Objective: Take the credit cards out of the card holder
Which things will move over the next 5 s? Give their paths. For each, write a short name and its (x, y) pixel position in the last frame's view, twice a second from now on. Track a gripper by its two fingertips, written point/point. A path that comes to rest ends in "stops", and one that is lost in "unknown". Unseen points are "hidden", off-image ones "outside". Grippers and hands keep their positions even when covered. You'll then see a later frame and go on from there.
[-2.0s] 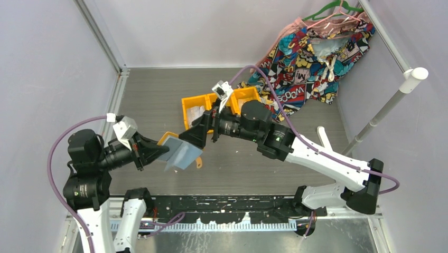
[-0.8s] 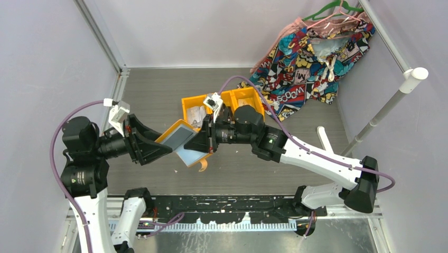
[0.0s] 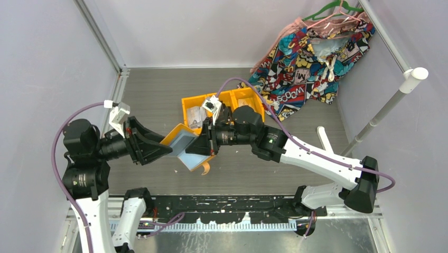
orange card holder: (187, 147) (186, 148) (186, 148) (183, 149) (182, 154) (179, 148) (172, 137) (173, 133) (175, 132) (176, 134) (179, 134)
gold card with black stripe: hidden hidden (183, 147) (181, 147) (175, 151) (172, 148) (167, 139) (168, 134) (170, 133) (172, 134) (179, 136)
black card: hidden hidden hidden (189, 156) (186, 161) (184, 156) (180, 143) (182, 137) (185, 137) (187, 142) (192, 142)
robot's left gripper: (170, 139)/(172, 146) (168, 138)/(172, 145) (170, 139)/(172, 148) (164, 137)/(172, 150) (167, 138)/(172, 148) (169, 143)/(170, 144) (161, 132)/(161, 133) (165, 128)/(166, 128) (168, 127)/(168, 127) (169, 130)/(171, 132) (171, 128)/(171, 128)
robot's right gripper: (186, 150)/(187, 149) (185, 151)/(185, 150) (184, 152)/(185, 151) (183, 152)/(183, 151) (179, 158)/(180, 157) (181, 163)/(186, 153) (208, 125)/(219, 115) (171, 146)/(178, 143) (172, 138)/(174, 137) (172, 137)/(173, 137) (183, 140)/(183, 140)

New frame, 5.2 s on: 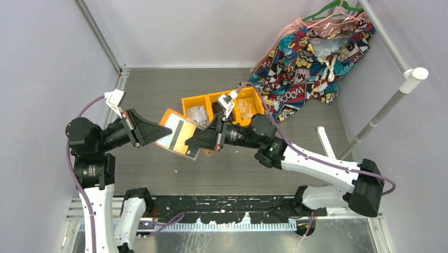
orange card holder: (181, 134) (179, 132) (178, 129) (176, 127) (172, 124) (175, 131) (177, 133) (179, 139) (183, 150) (184, 148) (183, 132)
gold card with black stripe: (182, 136) (184, 136) (186, 135) (196, 127) (245, 87) (253, 98) (249, 106) (246, 110) hidden hidden (246, 110)
black card: (195, 142) hidden hidden hidden (181, 132) (183, 139) (184, 142) (186, 148) (188, 161) (186, 160) (179, 145)
robot's left gripper: (171, 128)/(171, 128) (170, 126)/(170, 126) (170, 127)/(171, 127) (167, 123)/(167, 123) (165, 123)/(165, 123) (169, 129)/(169, 129) (170, 130)/(170, 130) (172, 136)/(172, 137) (179, 153)/(179, 154) (177, 148)/(180, 161) (180, 141)/(180, 147)
robot's right gripper: (186, 141)/(186, 141) (181, 139)/(181, 139) (179, 138)/(179, 138) (191, 138)/(191, 138) (243, 93)/(243, 93) (253, 103)/(253, 103) (242, 107)/(250, 109) (211, 113)/(225, 107) (186, 156)/(192, 143) (185, 149)/(186, 149) (188, 127)/(188, 126)

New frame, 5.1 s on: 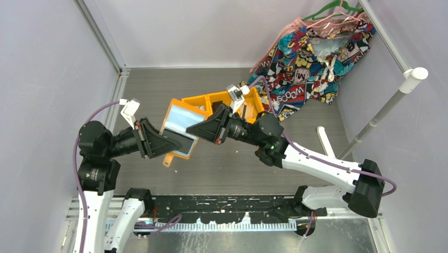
orange card holder: (183, 129) (181, 125) (179, 140) (179, 144) (183, 145) (184, 145) (185, 145) (186, 143) (182, 141) (186, 151) (195, 163)
black card: (178, 141) (175, 136) (176, 147) (176, 151) (174, 149) (180, 146) (180, 146) (187, 142) (212, 116) (222, 107) (222, 111)
robot's left gripper: (180, 141)/(180, 143) (176, 137)/(177, 137) (175, 149)/(175, 150) (175, 154)/(176, 155) (176, 151)/(177, 157) (177, 154)/(177, 155) (178, 154)/(178, 155) (178, 151)/(178, 152) (176, 147)/(177, 148) (179, 156)/(180, 156) (189, 163)/(190, 165)
robot's right gripper: (187, 129)/(187, 128) (198, 114)/(207, 112) (177, 144)/(183, 140) (176, 147)/(180, 144) (179, 145)/(180, 145) (186, 142)/(186, 142) (185, 138)/(185, 138) (192, 135)/(192, 135) (220, 107)/(220, 107) (225, 100)/(225, 100) (221, 104)/(225, 105)

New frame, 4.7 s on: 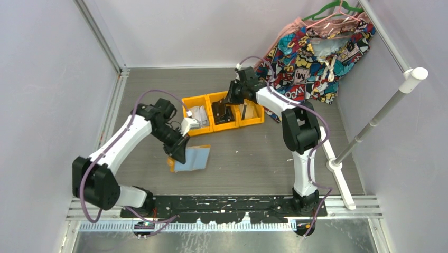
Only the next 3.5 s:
orange card holder: (190, 158) (199, 168) stops
robot's left gripper: (185, 161)/(185, 162) (188, 157)/(194, 170) (171, 129)/(183, 144) (150, 142)/(167, 143) (147, 131)/(164, 130) (147, 125)/(165, 125) (150, 121)/(168, 121) unknown
robot's right gripper: (223, 103)/(224, 103) (216, 100)/(228, 103) (247, 113)/(266, 116) (300, 130)/(319, 141) (301, 129)/(319, 140) (295, 119)/(313, 128) (293, 119)/(312, 126) unknown

